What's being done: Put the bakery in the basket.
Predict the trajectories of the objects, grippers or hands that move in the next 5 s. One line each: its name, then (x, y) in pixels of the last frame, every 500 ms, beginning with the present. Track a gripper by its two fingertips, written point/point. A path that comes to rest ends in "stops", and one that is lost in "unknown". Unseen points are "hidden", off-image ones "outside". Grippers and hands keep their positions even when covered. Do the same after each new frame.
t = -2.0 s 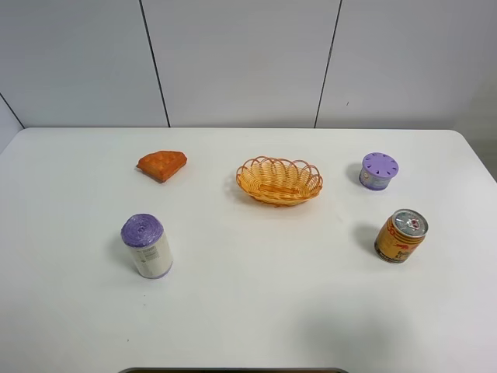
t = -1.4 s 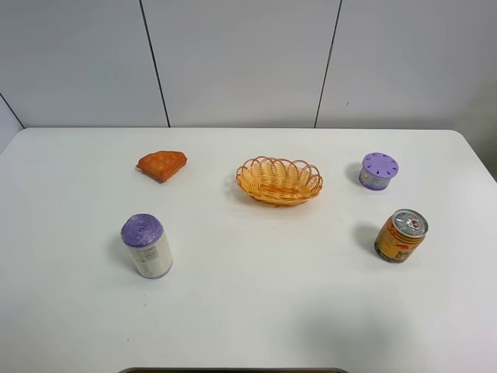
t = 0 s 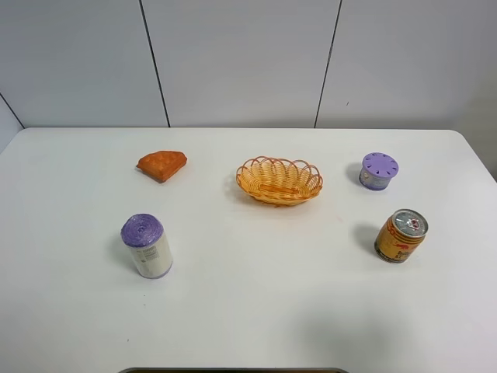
black robot gripper: outside outside (23, 137)/(2, 118) (65, 115)/(39, 101) (113, 120)/(87, 103) (140, 123)/(118, 105) (163, 126)/(143, 108) (172, 149)/(153, 130) (177, 166)/(158, 145) (177, 178)/(158, 155) (179, 180)/(159, 157)

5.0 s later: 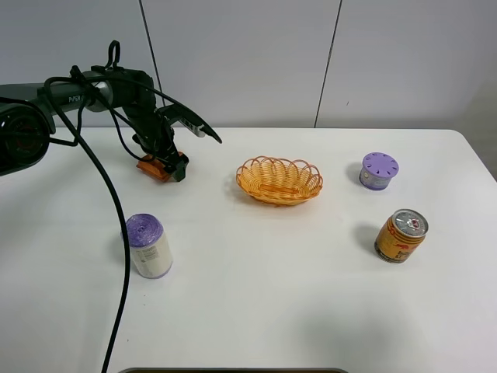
orange waffle wedge: (162, 165) (164, 166) (163, 166) (160, 128) (199, 109) (241, 92) (262, 120) (274, 146) (275, 164) (276, 171) (276, 173)
black robot gripper: (179, 180)/(159, 157) (175, 176)/(161, 159) (174, 176)/(161, 159) (175, 137)/(160, 121) (218, 118)/(201, 102) (262, 100)/(244, 84) (280, 129)/(265, 112) (288, 156)/(275, 139) (288, 173)/(276, 156) (287, 180)/(276, 164) (288, 183)/(275, 165)

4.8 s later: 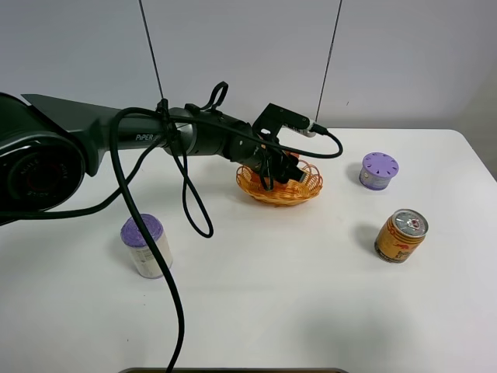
black robot gripper: (287, 181)/(276, 165) (289, 184)/(275, 165) (290, 188)/(271, 165) (289, 154)/(267, 133) (254, 81)/(231, 59) outside outside outside outside outside outside

